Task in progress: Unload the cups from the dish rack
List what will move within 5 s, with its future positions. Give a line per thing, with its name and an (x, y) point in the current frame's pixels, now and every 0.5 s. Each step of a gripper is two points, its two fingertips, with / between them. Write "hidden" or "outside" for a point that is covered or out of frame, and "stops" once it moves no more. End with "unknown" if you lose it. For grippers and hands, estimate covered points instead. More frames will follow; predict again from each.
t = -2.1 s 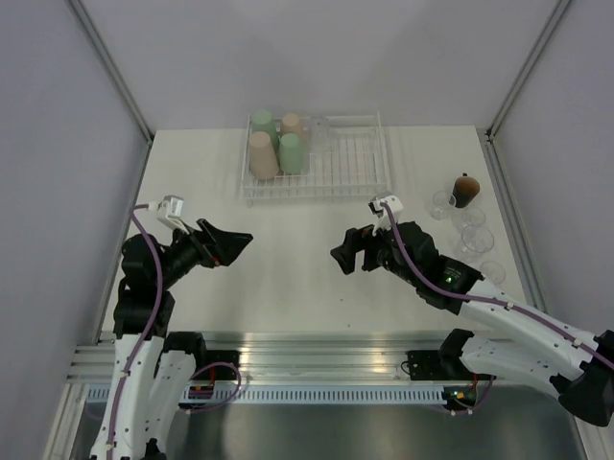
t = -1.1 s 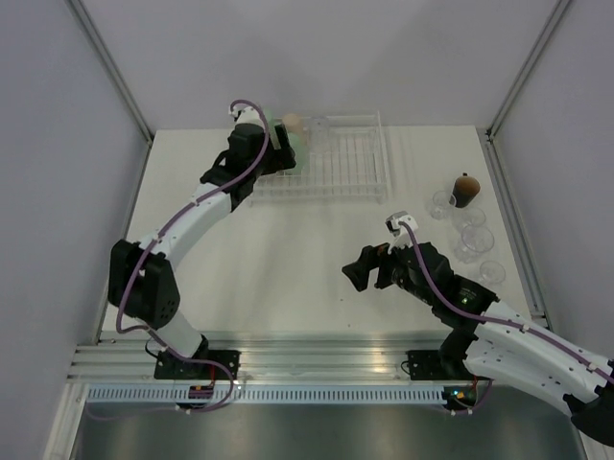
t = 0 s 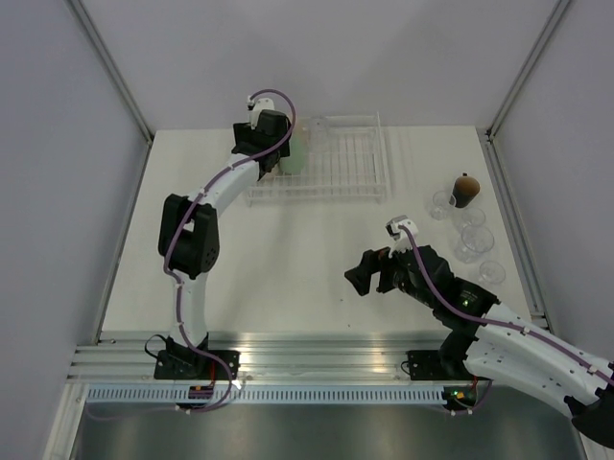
large beige cup: (263, 155) (268, 156) (278, 154) (278, 154) (280, 154) (280, 152) (287, 150) (293, 159) (293, 235) (292, 255) (290, 263)
small green cup: (292, 153) (297, 152) (304, 152) stops
white wire dish rack: (315, 158) (321, 157) (328, 156) stops
robot's left gripper: (245, 151)/(274, 147) (249, 148)/(275, 145) (256, 146)/(285, 145) (261, 140)/(291, 141) (263, 144)/(293, 145) (271, 144)/(292, 145) (261, 139)/(284, 138) (268, 139)/(287, 134) (285, 222)/(283, 211) (285, 241)/(280, 229) (286, 246)/(282, 234)
robot's right gripper: (346, 273)/(373, 262) (346, 275)/(372, 265) (343, 276)/(370, 266) (343, 275)/(370, 265) (344, 276)/(371, 266) (346, 276)/(373, 266) (346, 274)/(374, 265) (346, 260)/(373, 251) (336, 257)/(359, 243) (318, 262)/(337, 244) (323, 264)/(343, 248)

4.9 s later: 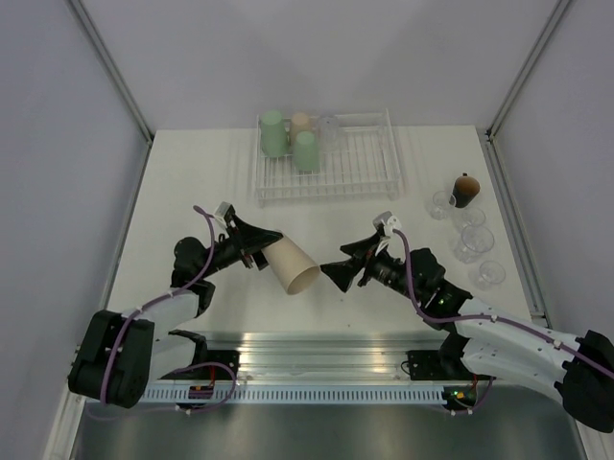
large beige cup: (290, 264) (291, 262) (294, 263) (303, 265) (310, 261) (334, 249) (337, 261) (335, 263) (349, 255) (389, 233) (419, 217)
robot's left gripper: (286, 247)/(282, 234) (286, 246)/(282, 233) (288, 250)/(285, 236) (298, 256)/(294, 241) (305, 256)/(302, 237) (306, 238)/(311, 231) (297, 250)/(324, 258) (302, 251)/(324, 259) (297, 246)/(326, 256) (281, 234)/(312, 243) (265, 243)/(296, 252)
robot's right gripper: (321, 265)/(340, 248) (329, 266)/(352, 252) (316, 282)/(336, 264) (315, 263)/(316, 261) (324, 259)/(325, 259) (353, 244)/(354, 244) (349, 256)/(350, 256) (340, 262)/(341, 261) (341, 262)/(341, 262) (402, 238)/(403, 238) (435, 224)/(435, 224)

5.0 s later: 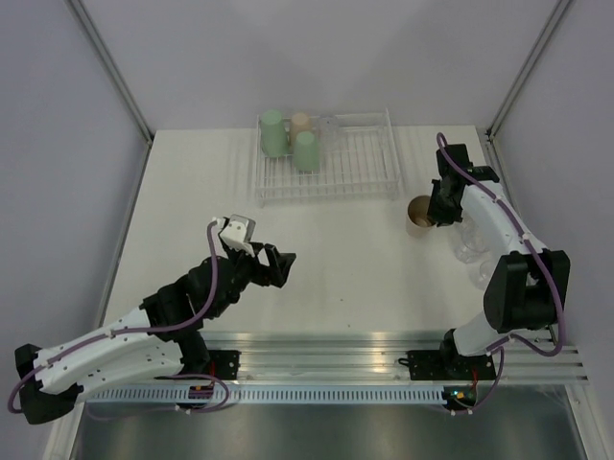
large beige cup: (421, 216) (432, 215) (443, 219) stops
robot's left gripper: (264, 244)/(293, 253) (253, 250)/(283, 260) (254, 251)/(283, 260) (254, 251)/(285, 261) (277, 195)/(312, 196) (311, 155)/(342, 155) (297, 156)/(327, 155) (284, 156)/(313, 154) (298, 153)/(318, 153) (295, 153)/(318, 152) (306, 162)/(314, 153)
robot's right gripper: (435, 224)/(436, 225) (447, 223)/(448, 224) (455, 225)/(462, 228) (449, 193)/(472, 205) (383, 220)/(408, 220) (388, 254)/(412, 252) (384, 255)/(408, 252) (384, 255)/(407, 253) (385, 257)/(405, 255) (384, 254)/(405, 252) (376, 247)/(396, 245)

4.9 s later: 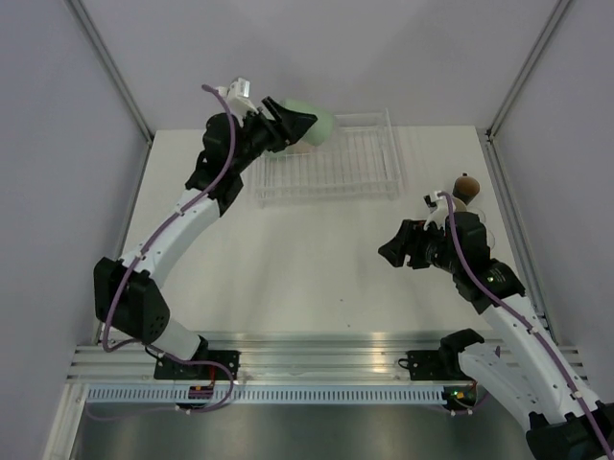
small green cup: (309, 122) (306, 239) (299, 242) (298, 255) (306, 255) (378, 227) (409, 251) (430, 252) (443, 253) stops
robot's left gripper: (301, 126)/(316, 119) (308, 245)/(306, 226) (303, 250)/(297, 231) (304, 262)/(298, 243) (307, 265)/(299, 241) (306, 271)/(304, 248) (303, 267)/(302, 253) (294, 268)/(298, 263) (288, 272)/(296, 267) (288, 272)/(297, 266) (289, 264)/(298, 259)
robot's right gripper: (380, 249)/(400, 247) (353, 244)/(370, 239) (312, 260)/(329, 251) (306, 251)/(313, 248) (318, 250)/(318, 250) (390, 227)/(390, 227) (422, 258)/(422, 258) (443, 260)/(443, 260) (458, 261)/(459, 262) (453, 253)/(464, 260) (454, 228)/(469, 237)

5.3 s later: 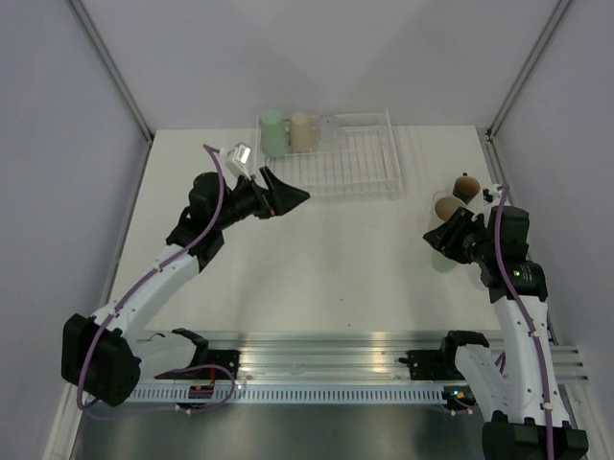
robot's left gripper: (289, 199)/(307, 195) (270, 149)/(300, 140) (266, 130)/(296, 124) (259, 133)/(288, 130) (257, 133)/(286, 129) (258, 132)/(286, 131) (259, 125)/(287, 126) (259, 110)/(289, 110) (255, 115)/(284, 116) (260, 120)/(288, 122) (263, 121)/(290, 122)
robot's right gripper: (425, 235)/(437, 241) (395, 248)/(411, 251) (386, 256)/(404, 258) (385, 256)/(404, 257) (385, 254)/(404, 256) stops

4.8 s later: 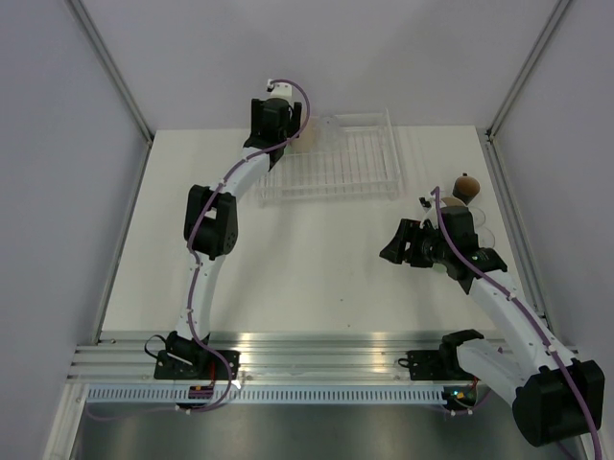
large green cup: (276, 134) (277, 134) (276, 136) (276, 151) (296, 210) (287, 258) (284, 259) (282, 259) (289, 259) (303, 259) (368, 249)
robot's left gripper: (262, 121)/(290, 122) (266, 123)/(288, 124) (266, 128)/(288, 128) (254, 121)/(278, 116) (282, 200)/(293, 191) (279, 252)/(277, 236) (279, 252)/(275, 236) (280, 258)/(274, 241) (277, 255)/(271, 238) (282, 255)/(275, 234) (284, 269)/(280, 244)
robot's right gripper: (381, 253)/(400, 255) (381, 254)/(400, 256) (381, 255)/(400, 257) (381, 251)/(399, 252) (358, 251)/(375, 250) (333, 255)/(348, 251) (310, 265)/(324, 257) (297, 256)/(305, 252) (298, 254)/(298, 254) (317, 255)/(317, 255) (384, 251)/(384, 251)

